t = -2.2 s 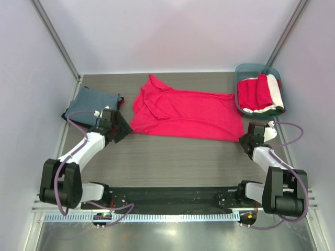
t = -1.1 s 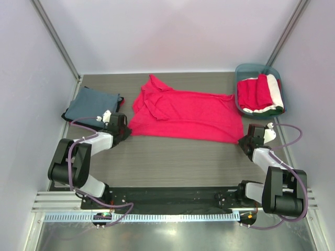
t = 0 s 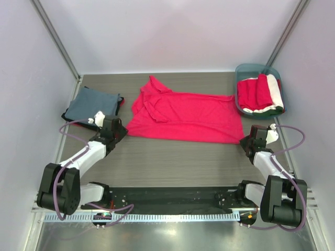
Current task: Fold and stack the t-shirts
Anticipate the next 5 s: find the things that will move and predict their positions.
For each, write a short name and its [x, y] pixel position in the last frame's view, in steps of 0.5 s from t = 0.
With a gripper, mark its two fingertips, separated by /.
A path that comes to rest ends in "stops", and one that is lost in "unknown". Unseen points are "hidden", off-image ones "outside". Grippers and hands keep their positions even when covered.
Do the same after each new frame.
red t-shirt: [185, 115] [185, 115] [185, 115] [184, 114] [185, 103] [175, 114] [178, 109] [180, 88] [179, 100] [177, 115] [175, 130]
robot's left gripper: [120, 134]/[125, 129] [126, 136]/[130, 131] [128, 131]/[129, 129] [126, 132]/[126, 131] [114, 92]/[115, 92] [88, 83]/[88, 83] [105, 77]/[105, 77] [104, 44]/[104, 44] [123, 111]/[124, 111] [120, 134]/[120, 134] [114, 151]/[120, 144]
robot's right gripper: [243, 142]/[243, 142] [243, 142]/[243, 142] [242, 142]/[243, 142] [242, 143]/[242, 143] [254, 101]/[254, 101] [274, 90]/[274, 90] [265, 81]/[265, 81] [260, 52]/[260, 52] [236, 111]/[236, 111] [236, 140]/[236, 140] [239, 145]/[242, 152]

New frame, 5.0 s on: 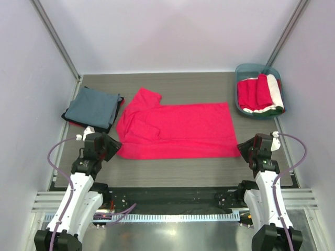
robot's left gripper: [114, 150]/[120, 144] [108, 149]/[120, 135] [125, 128]/[139, 119] [132, 102]/[147, 95] [134, 94]/[148, 87] [134, 91]/[148, 86] [130, 89]/[144, 83] [134, 90]/[144, 86] [137, 90]/[144, 88] [142, 89]/[142, 89] [141, 91]/[141, 91]
robot's right gripper: [238, 145]/[242, 151] [239, 138]/[245, 144] [222, 120]/[229, 124] [222, 102]/[230, 105] [219, 98]/[226, 101] [222, 103]/[229, 106] [224, 104]/[226, 105] stops

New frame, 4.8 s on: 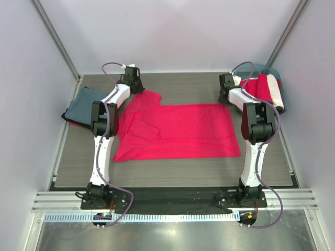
red t-shirt: [175, 130] [175, 130] [175, 130] [176, 133] [176, 136] [177, 138] stops
robot's left gripper: [142, 91]/[142, 91] [140, 87]/[140, 87] [138, 94]/[139, 94] [134, 97]/[135, 97] [135, 109]/[135, 109] [134, 123]/[134, 123] [130, 133]/[130, 133] [130, 139]/[130, 139] [129, 145]/[136, 143] [129, 132]/[135, 129] [129, 136]/[130, 135]
robot's right gripper: [225, 104]/[225, 104] [226, 104]/[226, 104] [226, 107]/[226, 107] [229, 109]/[229, 109] [231, 116]/[231, 116] [232, 122]/[232, 122] [234, 126]/[234, 126] [233, 129]/[235, 130] [221, 123]/[228, 126] [166, 126]/[172, 125] [145, 129]/[149, 128]

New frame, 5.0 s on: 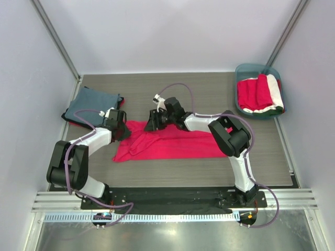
robot's left gripper: [128, 136]/[129, 135] [128, 136]/[129, 135] [129, 134]/[130, 133] [128, 134]/[129, 134] [127, 141]/[132, 138] [131, 152]/[134, 150] [132, 155]/[134, 154] [134, 156]/[134, 156] [134, 161]/[135, 161] [128, 164]/[133, 159] [127, 163]/[133, 158]
robot's right gripper: [144, 130]/[149, 129] [146, 137]/[147, 137] [156, 146]/[157, 145] [160, 151]/[164, 149] [157, 146]/[163, 146] [159, 149]/[160, 149] [158, 150]/[158, 150] [158, 146]/[158, 146] [162, 149]/[163, 149] [161, 151]/[165, 151] [180, 140]/[180, 140]

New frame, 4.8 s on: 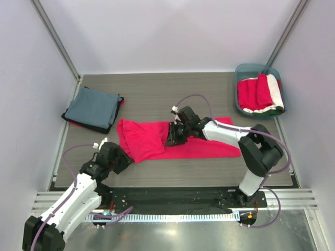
red t-shirt: [177, 140] [177, 140] [177, 140] [177, 139] [182, 137] [188, 126] [189, 123] [189, 123] [189, 123] [183, 126] [178, 127]
robot's left gripper: [127, 165]/[133, 160] [127, 162]/[132, 156] [129, 158]/[134, 153] [131, 154]/[135, 149] [141, 135]/[142, 133] [167, 93]/[168, 92] [157, 86]/[164, 81] [148, 76]/[158, 71] [153, 112]/[164, 108] [139, 122]/[154, 115] [133, 130]/[148, 124]
robot's right gripper: [166, 145]/[170, 145] [213, 142]/[213, 142] [222, 149]/[222, 149] [223, 152]/[223, 152] [213, 155]/[213, 155] [159, 163]/[159, 163] [187, 130]/[189, 130] [207, 146]/[210, 147] [213, 155]/[213, 155] [197, 164]/[197, 164] [184, 163]/[184, 163]

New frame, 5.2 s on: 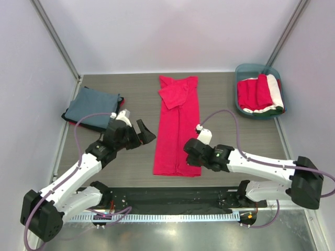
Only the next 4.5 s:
red t-shirt: [178, 127] [178, 127] [178, 127] [178, 127] [178, 127] [178, 127] [178, 127] [179, 121] [180, 115] [180, 111]
robot's left gripper: [141, 141]/[155, 136] [145, 160]/[158, 156] [145, 169]/[157, 166] [150, 172]/[158, 169] [155, 172]/[157, 171] [156, 172]/[156, 172] [157, 172]/[157, 172] [164, 157]/[164, 157] [165, 132]/[165, 132] [164, 119]/[164, 119]
robot's right gripper: [188, 159]/[188, 159] [199, 170]/[204, 171] [198, 174]/[203, 175] [198, 174]/[200, 174] [199, 174]/[199, 174] [196, 173]/[203, 175] [199, 172]/[199, 172] [201, 156]/[201, 156] [204, 132]/[204, 132] [199, 115]/[199, 115]

